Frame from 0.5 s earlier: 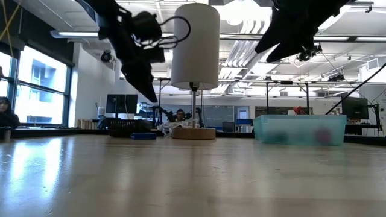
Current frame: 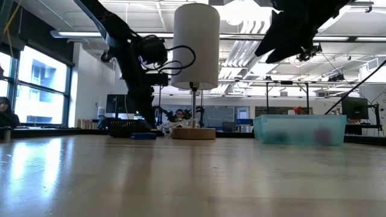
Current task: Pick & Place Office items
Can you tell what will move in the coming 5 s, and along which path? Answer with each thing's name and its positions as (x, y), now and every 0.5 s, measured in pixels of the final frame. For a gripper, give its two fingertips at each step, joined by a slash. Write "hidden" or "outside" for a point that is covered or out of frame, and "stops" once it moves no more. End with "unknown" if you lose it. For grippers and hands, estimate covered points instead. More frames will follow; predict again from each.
blue whiteboard eraser: (144, 136) (144, 136) (144, 136) (144, 136) (144, 136) (144, 136) (139, 122) (132, 104) (127, 90) hidden hidden
robot's left gripper: (153, 121)/(153, 124) (151, 131)/(151, 135) (150, 131)/(151, 135) (146, 134)/(148, 138) (142, 136)/(146, 138) (142, 135)/(144, 137) (149, 132)/(151, 133) (146, 98)/(149, 98) (121, 95)/(127, 96) (115, 118)/(122, 119) (113, 120)/(123, 121)
robot's right gripper: (256, 56)/(266, 63) (252, 65)/(263, 70) stops

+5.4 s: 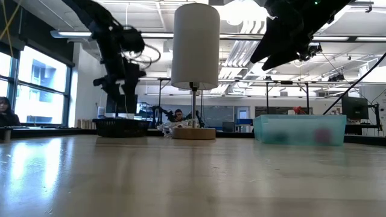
robot's left gripper: (121, 105)/(131, 105) (119, 77)/(127, 73) (117, 56)/(118, 55) (115, 45)/(115, 45) (96, 8)/(96, 8) (82, 24)/(82, 24) (88, 36)/(88, 36) (87, 44)/(87, 44) (90, 62)/(90, 62) (93, 64)/(93, 64) (93, 66)/(93, 66)
robot's right gripper: (251, 63)/(262, 70) (241, 52)/(252, 63) (235, 37)/(239, 52) (232, 23)/(232, 33) outside outside (304, 24)/(304, 25) (301, 50)/(301, 50) (301, 51)/(301, 51) (301, 58)/(301, 58) (303, 70)/(303, 70)

